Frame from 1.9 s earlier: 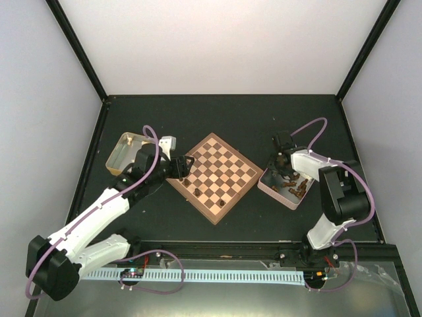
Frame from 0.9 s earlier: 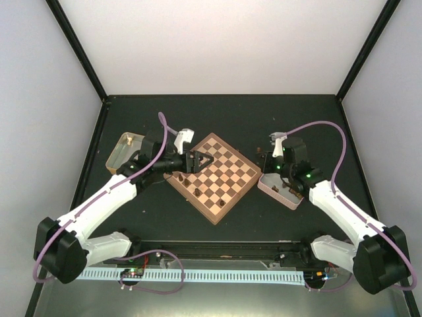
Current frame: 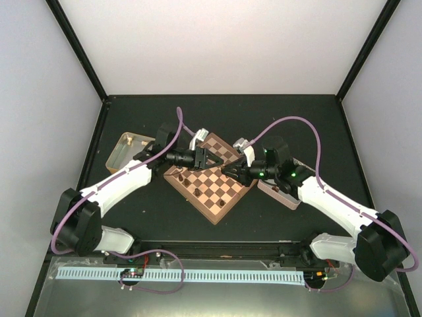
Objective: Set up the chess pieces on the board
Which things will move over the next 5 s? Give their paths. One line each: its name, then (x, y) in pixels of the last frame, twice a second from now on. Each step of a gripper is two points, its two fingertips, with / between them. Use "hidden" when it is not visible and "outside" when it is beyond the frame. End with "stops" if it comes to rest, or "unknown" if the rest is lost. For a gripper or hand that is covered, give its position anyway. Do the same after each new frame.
dark brown pawn: (222, 167) (221, 167) (222, 157) (223, 150) (220, 150) (211, 152) (184, 159) hidden hidden hidden hidden
dark brown rook: (224, 170) (222, 170) (224, 160) (226, 153) (226, 154) (229, 156) (247, 174) hidden hidden hidden hidden
robot's left gripper: (220, 164)/(223, 162) (221, 165)/(222, 164) (221, 159)/(221, 158) (222, 146)/(222, 146) (221, 146)/(221, 145) (207, 149)/(208, 149) (176, 159)/(178, 159) (171, 164)/(173, 164) (172, 171)/(174, 170) (170, 170)/(177, 169) (171, 168)/(177, 167)
robot's right gripper: (222, 171)/(224, 169) (220, 171)/(223, 168) (219, 168)/(227, 163) (227, 154)/(228, 156) (228, 153)/(228, 154) (232, 159)/(234, 159) (246, 176)/(249, 176) (238, 175)/(241, 174) stops

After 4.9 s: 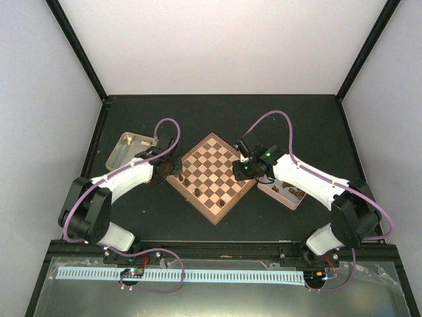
robot's left gripper: (170, 167)/(177, 166) (174, 169)/(176, 169) (178, 166)/(180, 165) (176, 166)/(184, 165) (170, 152)/(183, 150) (169, 150)/(182, 149) (167, 150)/(181, 149) (140, 143)/(154, 140) (121, 143)/(137, 139) (124, 145)/(140, 141) (125, 145)/(141, 142)
robot's right gripper: (236, 173)/(239, 173) (236, 173)/(239, 173) (236, 173)/(239, 173) (237, 174)/(240, 174) (239, 181)/(244, 180) (237, 182)/(242, 181) (231, 179)/(234, 178) (184, 165)/(187, 164) (174, 169)/(176, 168) (174, 173)/(177, 171) (174, 173)/(179, 171)

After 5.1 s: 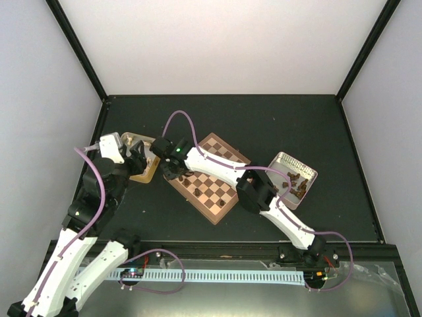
robot's left gripper: (125, 145)/(142, 142) (127, 145)/(145, 142) (140, 142)/(160, 143) (145, 140)/(165, 141) (147, 140)/(166, 141) (148, 140)/(168, 141) (168, 146)/(184, 148) (158, 144)/(175, 145) (144, 142)/(164, 143) stops
robot's right gripper: (172, 173)/(179, 170) (171, 157)/(179, 154) (260, 154)/(269, 154) (296, 171)/(302, 174) (298, 172)/(302, 174) (299, 170)/(301, 171) (284, 164)/(286, 165) (230, 172)/(232, 172) (189, 167)/(190, 167) (185, 170)/(187, 170) (184, 168)/(185, 168)

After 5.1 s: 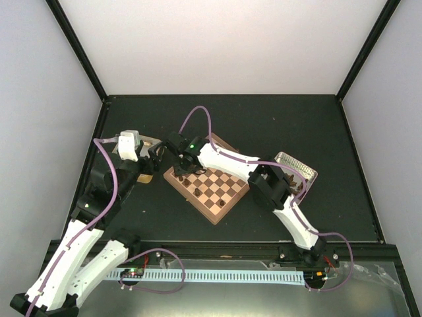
dark brown queen: (289, 184) (289, 184) (289, 184) (289, 184) (289, 184) hidden hidden hidden hidden (269, 162) (220, 163)
robot's left gripper: (142, 142)/(162, 143) (141, 142)/(161, 144) (141, 142)/(161, 144) (142, 142)/(162, 144) (148, 142)/(167, 144) (149, 142)/(169, 144) (151, 142)/(170, 144) (154, 143)/(173, 145) (158, 144)/(176, 146) (186, 151)/(198, 152) (206, 159)/(212, 159)
robot's right gripper: (184, 169)/(186, 169) (185, 169)/(187, 169) (184, 169)/(190, 168) (214, 155)/(222, 154) (286, 175)/(295, 178) (284, 182)/(292, 186) (284, 182)/(290, 185) (285, 181)/(291, 184) (286, 179)/(290, 181) (266, 164)/(269, 165) (221, 170)/(222, 168)

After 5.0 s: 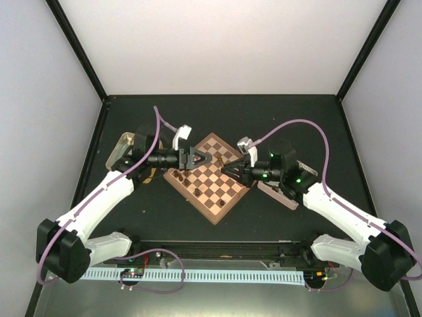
dark brown queen: (220, 162) (213, 169) (212, 171) (214, 173) (207, 173) (205, 175) (206, 179) hidden hidden hidden (196, 189)
robot's left gripper: (205, 159)/(211, 159) (211, 164)/(212, 164) (211, 165)/(213, 166) (212, 170)/(213, 170) (204, 166)/(206, 167) (203, 175)/(206, 175) (200, 170)/(213, 174) (202, 173)/(212, 176) (203, 179)/(208, 181) (195, 179)/(200, 180) (189, 183)/(194, 184)
robot's right gripper: (222, 170)/(224, 168) (214, 177)/(215, 174) (214, 178)/(214, 176) (214, 179)/(214, 176) (228, 175)/(239, 169) (243, 167)/(258, 166) (243, 169)/(258, 167) (245, 169)/(259, 169) (245, 170)/(259, 170) stops

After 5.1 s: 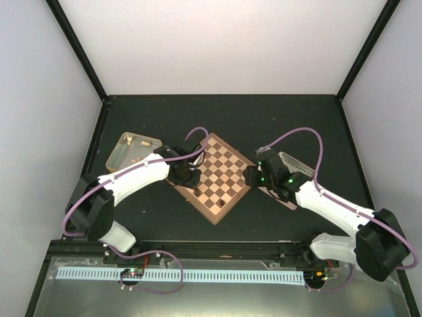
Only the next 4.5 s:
robot's left gripper: (189, 182)/(193, 183) (189, 183)/(198, 185) (193, 183)/(199, 185) (193, 186)/(197, 186) (189, 184)/(193, 185) (189, 185)/(195, 186) (189, 186)/(195, 187) (186, 184)/(195, 186) (187, 167)/(196, 169) (183, 156)/(195, 159)
robot's right gripper: (244, 172)/(256, 173) (243, 173)/(256, 174) (243, 173)/(255, 174) (243, 173)/(255, 174) (243, 173)/(255, 174) (242, 174)/(254, 174) (242, 174)/(254, 174) (243, 173)/(255, 174) (271, 167)/(284, 171) (286, 174)/(298, 179)

